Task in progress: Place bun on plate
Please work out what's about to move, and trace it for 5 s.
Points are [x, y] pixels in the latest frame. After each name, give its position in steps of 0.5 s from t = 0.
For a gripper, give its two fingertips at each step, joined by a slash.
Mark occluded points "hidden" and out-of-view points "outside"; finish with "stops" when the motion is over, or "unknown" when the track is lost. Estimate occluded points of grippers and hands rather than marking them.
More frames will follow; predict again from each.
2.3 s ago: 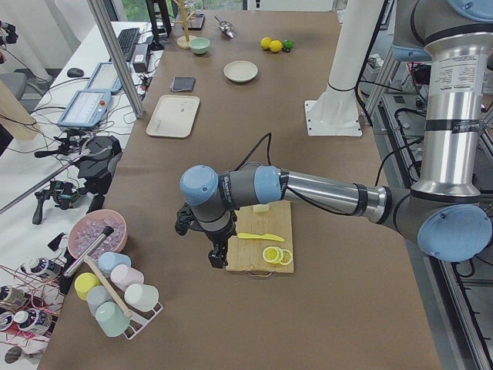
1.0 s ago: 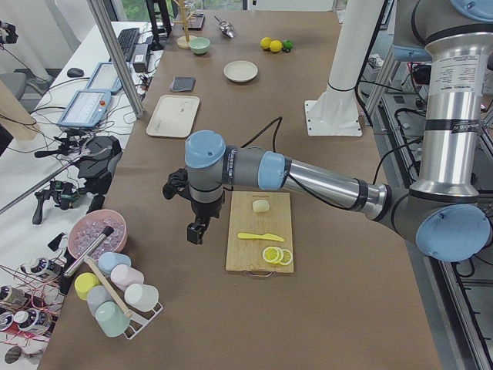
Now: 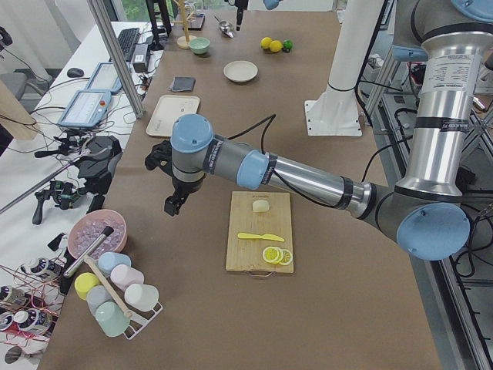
cream round plate: [240, 71] [240, 71] [240, 71] [240, 72] [238, 74] [234, 82] [241, 97] [250, 114] [250, 118] stops
robot's left gripper: [176, 213]/[194, 192] [177, 208]/[196, 187] [177, 207]/[196, 187] [177, 207]/[196, 187] [177, 208]/[196, 187] [177, 208]/[196, 188] [179, 209]/[198, 189] [180, 210]/[199, 190] [181, 210]/[199, 189] [200, 200]/[210, 177] [230, 205]/[235, 185]
robot's right gripper: [240, 29]/[240, 23] [239, 56]/[240, 50] [242, 66]/[243, 62] [244, 68]/[244, 65] [243, 67]/[243, 66] [241, 72]/[241, 72] [245, 92]/[245, 91] [257, 106]/[257, 106] [251, 103]/[255, 100] [234, 70]/[239, 64] [236, 35]/[238, 28]

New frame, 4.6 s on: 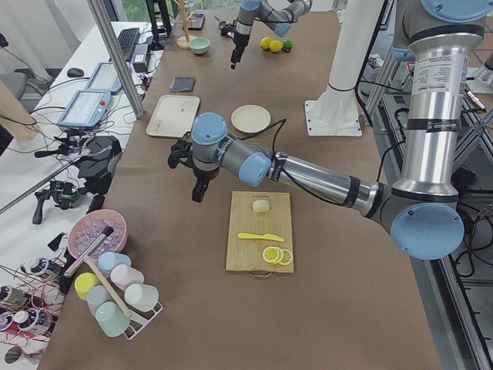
pale bun: [261, 206] [261, 206] [261, 206] [261, 206] [261, 206] hidden hidden hidden hidden [246, 120] hidden
robot's left gripper: [209, 198]/[217, 177] [238, 209]/[242, 190] [256, 217]/[258, 198] [258, 217]/[259, 202] [259, 212]/[261, 202] [260, 186]/[261, 182] [247, 140]/[247, 137] [246, 120]/[247, 116] [249, 121]/[249, 114] [248, 122]/[249, 106] [236, 127]/[237, 111]
robot's right gripper: [233, 60]/[237, 54] [239, 26]/[239, 20] [246, 13]/[245, 7] [246, 12]/[246, 6] [246, 12]/[246, 6] [247, 12]/[246, 6] [248, 11]/[247, 5] [248, 11]/[248, 5] [249, 11]/[249, 5] [250, 11]/[250, 5] [255, 12]/[254, 7]

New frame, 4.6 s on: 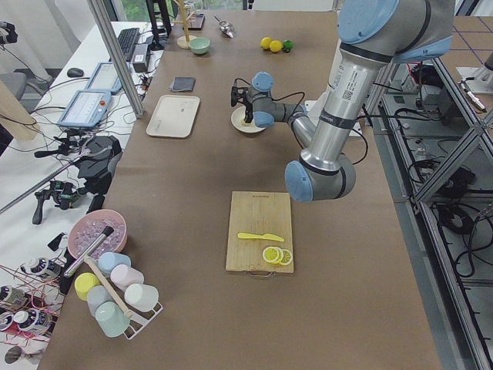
robot's left gripper: [246, 122]/[247, 105] [228, 135]/[230, 118] [197, 178]/[206, 160] [185, 243]/[200, 219] [203, 294]/[217, 267] [193, 281]/[208, 254] [193, 262]/[208, 235] [203, 285]/[216, 257] [216, 288]/[227, 261] [221, 284]/[229, 256] [226, 285]/[234, 256]
robot's right gripper: [251, 11]/[251, 5] [256, 13]/[256, 7] [260, 13]/[261, 8] [261, 13]/[262, 8] [261, 14]/[263, 8] [261, 14]/[262, 8] [262, 14]/[263, 8] [262, 14]/[263, 8] [262, 15]/[263, 9] [264, 11]/[261, 4] [264, 9]/[261, 2]

